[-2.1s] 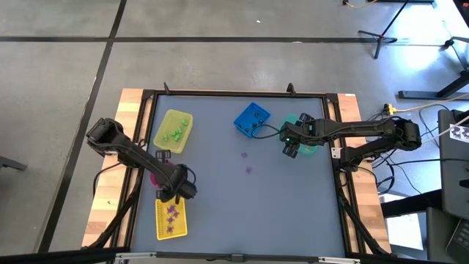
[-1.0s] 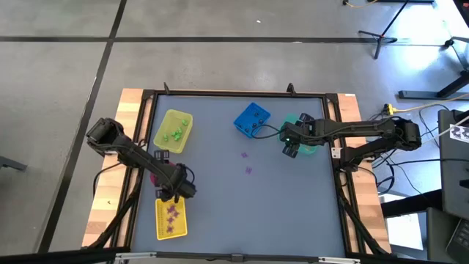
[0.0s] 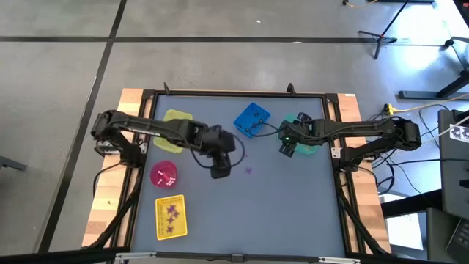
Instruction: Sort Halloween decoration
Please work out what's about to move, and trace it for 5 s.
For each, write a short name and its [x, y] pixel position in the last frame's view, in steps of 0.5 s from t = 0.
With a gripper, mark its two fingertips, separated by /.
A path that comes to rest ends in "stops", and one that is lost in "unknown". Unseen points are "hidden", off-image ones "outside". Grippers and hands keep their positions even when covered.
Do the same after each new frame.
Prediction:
robot's left gripper: [227, 152]/[228, 160] [255, 152]/[253, 160] [258, 152]/[255, 159] [253, 150]/[249, 157] [252, 153]/[247, 159] [250, 153]/[245, 159] [252, 154]/[248, 160] [263, 148]/[259, 154] [259, 150]/[255, 156] [260, 151]/[256, 156] [263, 152]/[259, 158]
robot's right gripper: [284, 137]/[289, 129] [283, 136]/[288, 128] [283, 136]/[288, 129] [284, 137]/[288, 129] [285, 137]/[290, 129] [295, 139]/[299, 131] [294, 131]/[300, 125] [288, 134]/[294, 128] [285, 135]/[291, 129] [284, 127]/[290, 122] [281, 146]/[286, 141]

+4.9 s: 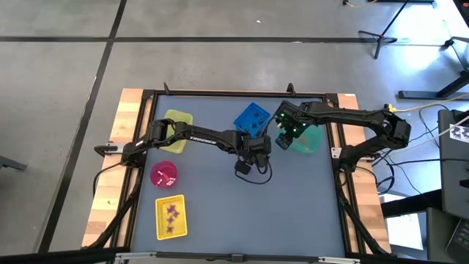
robot's left gripper: [263, 152]/[259, 158] [260, 151]/[255, 157] [254, 147]/[250, 153] [249, 151]/[245, 157] [246, 153]/[242, 159] [247, 154]/[242, 159] [245, 152]/[241, 157] [243, 152]/[240, 157] [243, 153]/[240, 157] [243, 154]/[240, 158] [242, 158]/[240, 161]
robot's right gripper: [281, 142]/[286, 136] [295, 155]/[299, 148] [310, 161]/[313, 153] [311, 150]/[316, 143] [310, 150]/[314, 143] [303, 151]/[308, 144] stops

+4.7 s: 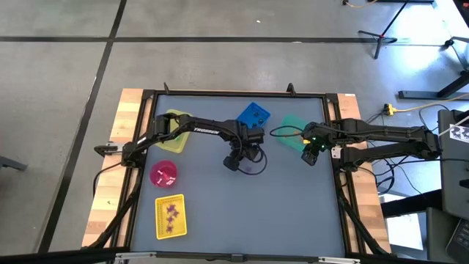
robot's left gripper: [243, 156]/[240, 159] [242, 159]/[239, 163] [241, 159]/[239, 162] [239, 155]/[238, 159] [238, 156]/[236, 159] [240, 155]/[237, 160] [239, 157]/[238, 160] [239, 158]/[238, 159] [238, 158]/[237, 162] [235, 163]/[233, 167] [215, 169]/[215, 174]
robot's right gripper: [303, 151]/[308, 144] [303, 151]/[307, 143] [303, 151]/[307, 143] [303, 151]/[307, 143] [303, 151]/[307, 143] [303, 151]/[307, 143] [303, 151]/[307, 143] [303, 151]/[307, 143] [284, 159]/[286, 152] [274, 184]/[274, 175] [271, 194]/[270, 185]

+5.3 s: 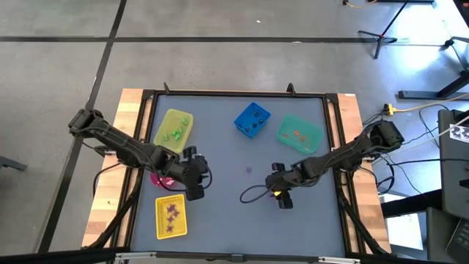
purple toy spider: hidden hidden hidden hidden hidden hidden hidden [216, 193] [193, 202] [176, 210] [176, 208]
robot's left gripper: [208, 172]/[209, 176] [207, 172]/[207, 177] [207, 172]/[207, 177] [207, 172]/[207, 177] [207, 172]/[207, 177] [207, 172]/[207, 177] [208, 174]/[209, 179] [198, 165]/[198, 170] [176, 152]/[175, 157] [172, 145]/[172, 151] [172, 143]/[172, 148]
robot's right gripper: [271, 196]/[270, 187] [270, 198]/[269, 189] [271, 199]/[269, 190] [270, 196]/[270, 191] [270, 196]/[270, 192] [260, 199]/[260, 195] [243, 197]/[243, 192] [224, 193]/[224, 188] [193, 205]/[193, 199] [171, 216]/[171, 211] [173, 216]/[173, 211]

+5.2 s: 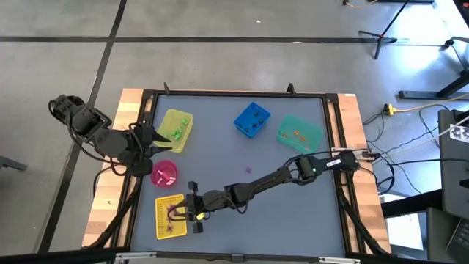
robot's left gripper: [172, 143]/[172, 148] [173, 144]/[173, 150] [189, 149]/[190, 154] [195, 150]/[196, 154] stops
robot's right gripper: [174, 214]/[173, 207] [183, 215]/[181, 202] [228, 190]/[226, 178] [252, 183]/[247, 172] [252, 178]/[246, 168] [251, 177]/[243, 169] [253, 173]/[246, 165] [253, 173]/[246, 167] [252, 172]/[248, 168] [248, 177]/[245, 172] [242, 180]/[240, 175]

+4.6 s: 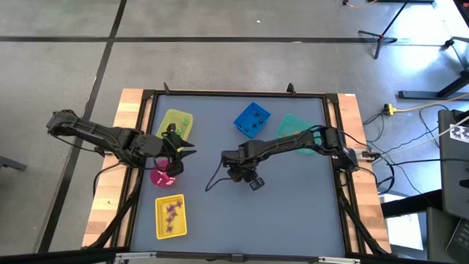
robot's left gripper: [196, 147]/[197, 151] [196, 147]/[197, 151] [196, 147]/[197, 151] [196, 167]/[196, 171] [199, 171]/[199, 179] [214, 176]/[214, 183] [214, 178]/[214, 185] [214, 178]/[214, 185] [214, 179]/[214, 185] [214, 179]/[213, 186] [205, 173]/[205, 180]
robot's right gripper: [246, 179]/[243, 174] [242, 180]/[239, 175] [239, 181]/[237, 176] stops

